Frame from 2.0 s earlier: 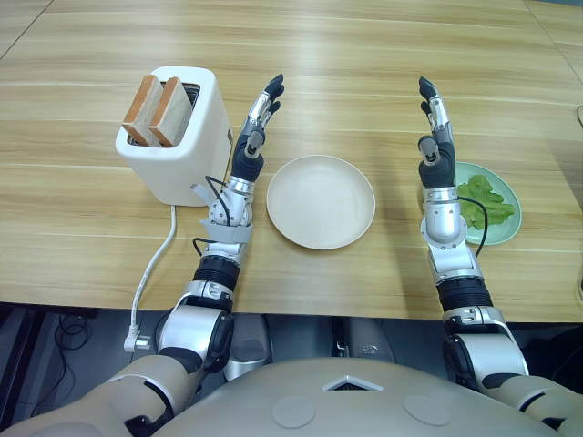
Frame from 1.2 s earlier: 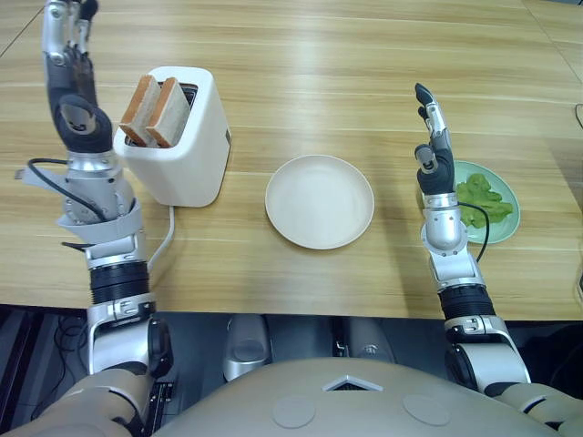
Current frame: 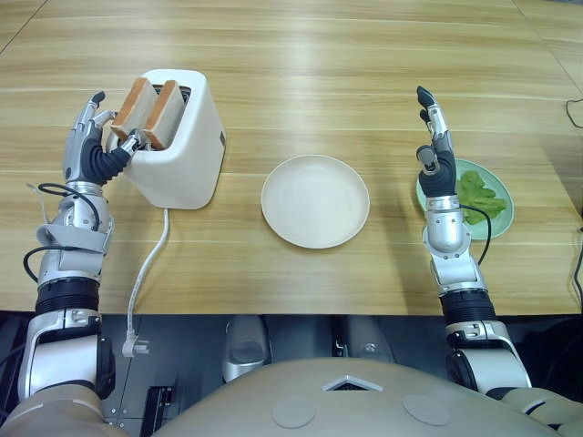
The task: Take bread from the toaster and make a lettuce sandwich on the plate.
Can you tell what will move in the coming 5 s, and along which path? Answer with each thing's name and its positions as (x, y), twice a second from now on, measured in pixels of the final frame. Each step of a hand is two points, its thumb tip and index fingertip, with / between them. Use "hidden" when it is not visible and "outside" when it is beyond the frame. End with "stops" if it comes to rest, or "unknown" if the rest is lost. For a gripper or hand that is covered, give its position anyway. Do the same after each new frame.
white bread slice: (142, 121) (142, 118) (136, 95) (120, 65) (199, 74) (288, 121) (315, 177) (320, 188) (320, 197) (323, 205) (324, 208)
white bread slice: (169, 124) (169, 124) (177, 122) (181, 121) stops
green lettuce leaf: (473, 198) (473, 198) (476, 200) (478, 202) (476, 203) (476, 203) (478, 202) (479, 203) (478, 206) (476, 204) (468, 183)
left robot hand: (139, 138)/(117, 115) (136, 131)/(118, 111) (118, 93)/(101, 79) (88, 39)/(64, 29) (171, 41)/(150, 28) (277, 92)/(265, 75) (323, 155)/(316, 140) (337, 168)/(330, 156) (340, 181)/(337, 165) (345, 182)/(340, 154) (349, 160)/(349, 114)
right robot hand: (427, 162)/(419, 87) (427, 162)/(418, 89) (425, 163)/(417, 92) (428, 161)/(420, 91) (450, 162)/(463, 105) (461, 183)/(493, 144) (454, 222)/(486, 194) (463, 225)/(482, 204) (484, 223)/(489, 203) (485, 213)/(488, 198) (478, 184)/(479, 170)

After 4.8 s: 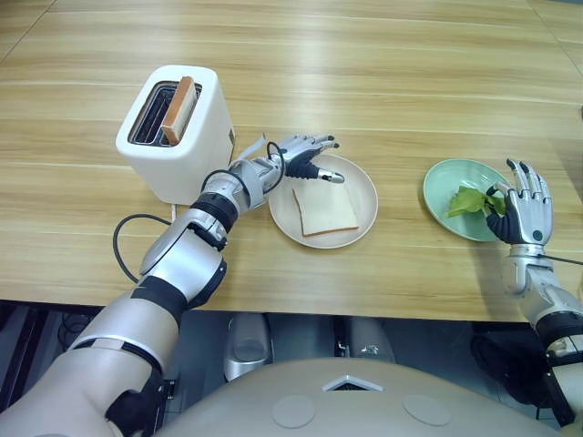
white bread slice: (185, 120) (183, 119) (183, 119) (181, 118) (180, 118) (179, 117) (177, 100) (186, 83) (203, 71) (281, 157) (319, 189)
green lettuce leaf: (477, 202) (457, 162) (371, 184) (322, 200) (325, 205) stops
left robot hand: (343, 179)/(338, 146) (355, 138)/(363, 78) (246, 116)/(232, 54) (184, 118)/(158, 63) (188, 142)/(165, 99) (179, 135)/(162, 105) (168, 98)/(154, 78) (173, 57)/(159, 43) (187, 26)/(172, 18) (294, 123)/(284, 113) (342, 161)/(335, 148)
right robot hand: (487, 204)/(489, 192) (468, 162)/(466, 144) (385, 181)/(376, 164) (335, 202)/(325, 185) (329, 226)/(324, 190) (320, 236)/(318, 182) (320, 234)/(318, 180) (326, 227)/(328, 171) (338, 218)/(343, 158) (375, 199)/(391, 134) (366, 225)/(373, 155)

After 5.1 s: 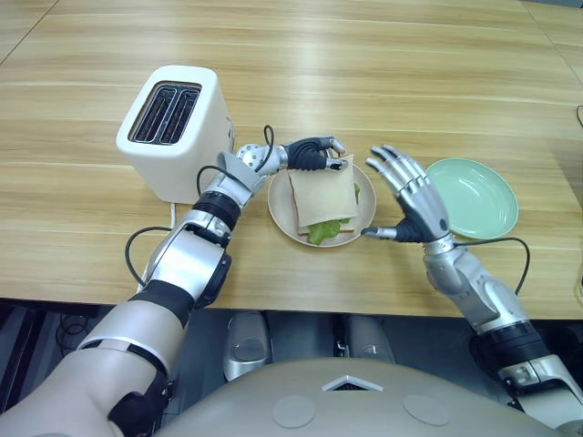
white bread slice: (323, 207) (323, 208) (324, 208) (325, 208) (326, 208) (324, 208) (323, 208) (318, 182) (318, 169) stops
white bread slice: (323, 191) (326, 199) (324, 200) (326, 202) (328, 201) (327, 201) (325, 201) (321, 175) (322, 162) stops
green lettuce leaf: (329, 207) (328, 208) (326, 208) (327, 208) (329, 208) (327, 208) (326, 208) (320, 181) (321, 168) stops
round beige plate: (322, 201) (322, 201) (323, 201) (324, 202) (325, 202) (323, 202) (321, 202) (315, 177) (316, 163) stops
left robot hand: (347, 164)/(341, 151) (346, 175)/(341, 164) (342, 170)/(335, 160) (354, 126)/(342, 113) (336, 79)/(330, 63) (314, 172)/(315, 161) (293, 265)/(300, 259) (294, 224)/(298, 215) (275, 140)/(293, 105) (250, 142)/(286, 75) (235, 157)/(282, 71)
right robot hand: (362, 232)/(366, 161) (318, 276)/(310, 211) (306, 276)/(299, 221) (309, 271)/(303, 218) (316, 272)/(309, 219) (326, 279)/(318, 245) (335, 285)/(328, 271) (344, 231)/(341, 220) (357, 169)/(363, 145) (400, 156)/(404, 95) (431, 155)/(431, 68)

